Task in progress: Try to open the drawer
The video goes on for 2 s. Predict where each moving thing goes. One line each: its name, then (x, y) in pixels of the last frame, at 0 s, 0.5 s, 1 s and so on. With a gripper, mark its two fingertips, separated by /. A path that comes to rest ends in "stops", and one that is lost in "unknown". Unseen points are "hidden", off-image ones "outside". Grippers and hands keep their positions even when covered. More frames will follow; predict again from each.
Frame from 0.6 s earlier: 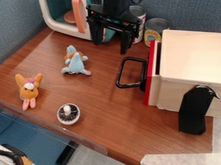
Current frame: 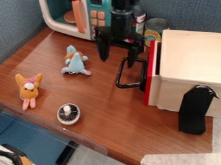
red-fronted drawer with black handle: (144, 73) (144, 73) (144, 73) (149, 74) (156, 75)
black robot gripper: (104, 61)/(130, 67) (105, 70)/(131, 73) (110, 77)/(128, 78) (121, 81)/(131, 80) (130, 81)/(136, 81)

